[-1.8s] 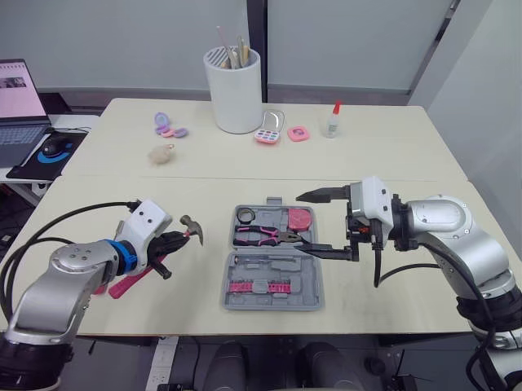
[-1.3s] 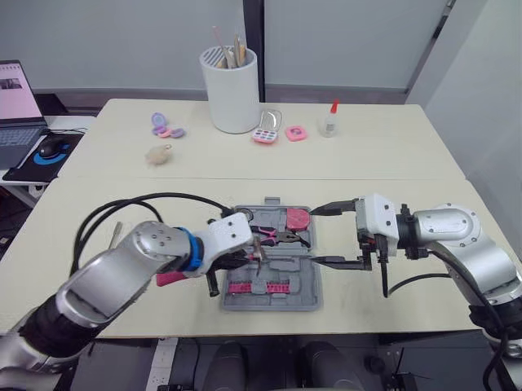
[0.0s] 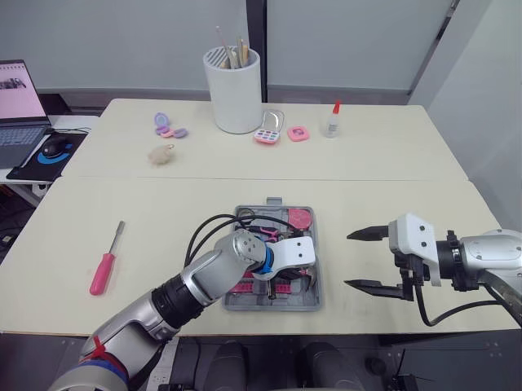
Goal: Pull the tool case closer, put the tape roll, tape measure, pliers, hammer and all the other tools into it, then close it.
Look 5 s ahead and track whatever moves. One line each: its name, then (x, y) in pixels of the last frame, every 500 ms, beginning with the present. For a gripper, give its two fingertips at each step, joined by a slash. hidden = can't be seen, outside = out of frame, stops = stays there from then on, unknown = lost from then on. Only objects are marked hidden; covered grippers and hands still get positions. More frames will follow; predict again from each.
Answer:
left gripper: (301, 270)/(302, 275) (301, 270)/(302, 276) (296, 269)/(297, 274) (276, 263)/(278, 266) (272, 263)/(274, 267) (273, 270)/(274, 274) (227, 253)/(233, 266) (119, 231)/(138, 256) (20, 244)/(50, 264) (58, 228)/(83, 252) (158, 243)/(164, 251)
right gripper: (347, 237)/(343, 282) (347, 236)/(343, 281) (346, 234)/(343, 279) (344, 229)/(341, 272) (342, 228)/(339, 270) (343, 231)/(340, 273) (356, 218)/(351, 259) (384, 204)/(377, 240) (411, 213)/(405, 248) (400, 215)/(393, 249) (356, 229)/(354, 238)

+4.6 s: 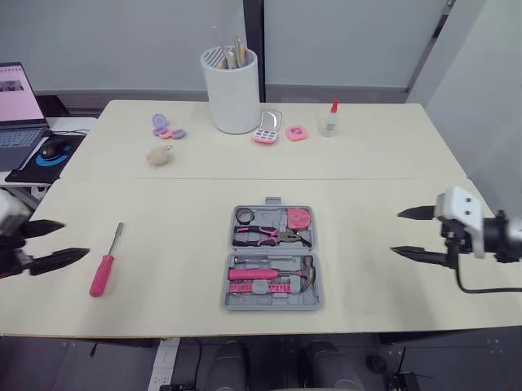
pink-handled screwdriver: (107, 261) (107, 261) (107, 261) (107, 261) (107, 261) (107, 261) (107, 261) (120, 259) (133, 258) (170, 267) (221, 283)
left gripper: (66, 225)/(91, 250) (181, 248)/(183, 251) (188, 248)/(191, 253) (104, 311)/(107, 313) (53, 324)/(68, 323) (55, 269)/(95, 266) (95, 258)/(130, 259) (113, 256)/(138, 260) (131, 253)/(145, 261) (169, 262)/(177, 271) (220, 279)/(225, 288)
right gripper: (396, 215)/(390, 248) (346, 232)/(345, 235) (321, 225)/(321, 231) (294, 190)/(297, 223) (279, 169)/(283, 219) (282, 171)/(284, 220) (287, 170)/(286, 218) (297, 176)/(296, 224) (306, 182)/(306, 229) (316, 197)/(316, 244) (326, 217)/(327, 264)

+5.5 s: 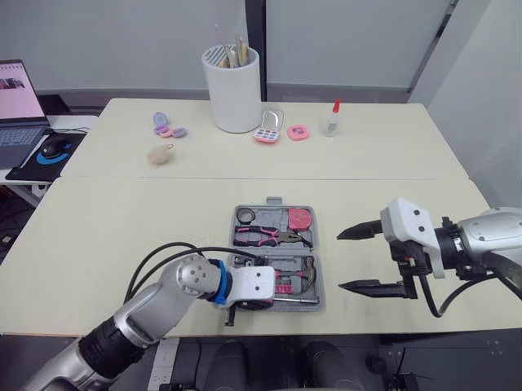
left gripper: (272, 296)/(273, 304) (273, 296)/(275, 305) (276, 288)/(280, 312) (272, 290)/(275, 307) (269, 292)/(270, 302) (265, 294)/(266, 298) (238, 280)/(242, 287) (138, 224)/(152, 247) (146, 231)/(156, 247) (171, 244)/(177, 252) (208, 258)/(209, 261)
right gripper: (336, 238)/(338, 285) (339, 239)/(342, 287) (338, 237)/(341, 284) (339, 238)/(341, 285) (340, 238)/(342, 285) (341, 237)/(344, 283) (353, 225)/(354, 267) (382, 201)/(379, 236) (374, 213)/(372, 238) (354, 234)/(353, 247) (329, 256)/(328, 260)

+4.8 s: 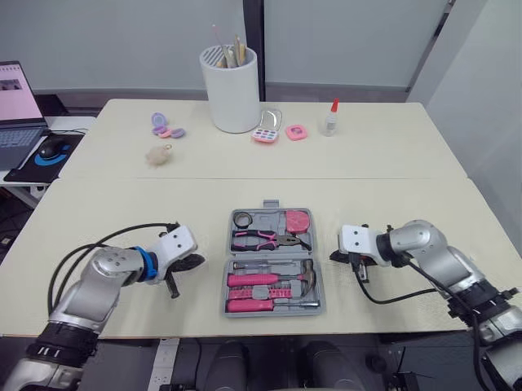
pink-handled hammer: (272, 279) (273, 283) (274, 288) (276, 293) (275, 294) (275, 295) (275, 295) (275, 295) (274, 295) (273, 296) hidden
pink-handled screwdriver: (272, 305) (273, 310) (274, 316) (275, 322) (274, 323) (274, 323) (274, 323) (274, 323) (273, 324) (273, 325) hidden
gray tool case: (274, 262) (275, 267) (276, 272) (277, 276) (277, 277) (277, 277) (277, 277) (277, 277) (276, 276) (274, 276) (274, 281)
black tape roll: (243, 220) (245, 223) (247, 226) (250, 229) (249, 230) (248, 231) (248, 231) (248, 231) (244, 229) (239, 227) hidden
pink tape measure: (298, 222) (300, 226) (303, 230) (306, 234) (305, 234) (303, 235) (303, 235) (303, 235) (302, 233) (301, 230) hidden
pink and black pliers: (266, 240) (268, 244) (269, 248) (271, 252) (270, 253) (269, 253) (269, 253) (269, 253) (267, 253) (265, 253) hidden
left gripper: (203, 257)/(205, 261) (215, 259)/(216, 262) (226, 261)/(228, 264) (238, 263)/(240, 266) (226, 260)/(228, 263) (214, 257)/(216, 261) (256, 298)/(257, 302) (269, 308)/(269, 312) (269, 309)/(270, 313) (269, 310)/(269, 314) (257, 307)/(258, 311)
right gripper: (330, 255)/(329, 258) (327, 259)/(326, 262) (324, 263)/(323, 266) (321, 266)/(320, 270) (331, 252)/(330, 257) (342, 237)/(340, 244) (333, 223)/(332, 226) (320, 223)/(320, 225) (309, 218)/(309, 221) (299, 213)/(299, 215) (307, 224)/(307, 229)

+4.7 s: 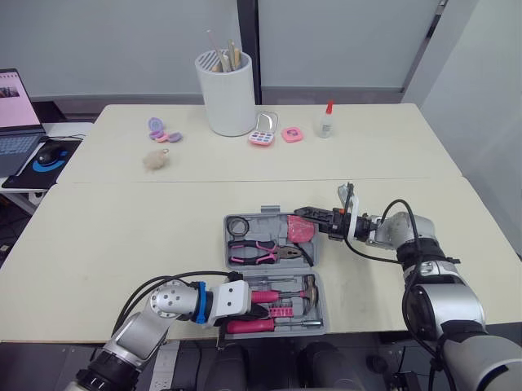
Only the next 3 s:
gray tool case: (273, 275) (274, 285) (274, 294) (275, 303) stops
left gripper: (268, 310)/(269, 314) (249, 305)/(250, 308) (230, 299)/(232, 302) (210, 293)/(213, 296) (229, 291)/(230, 295) (228, 291)/(229, 295) (166, 238)/(176, 253)
right gripper: (294, 210)/(294, 213) (315, 233)/(316, 240) (336, 256)/(337, 267) (357, 279)/(358, 294) (333, 294)/(333, 300) (332, 292)/(332, 298) (365, 228)/(365, 242)

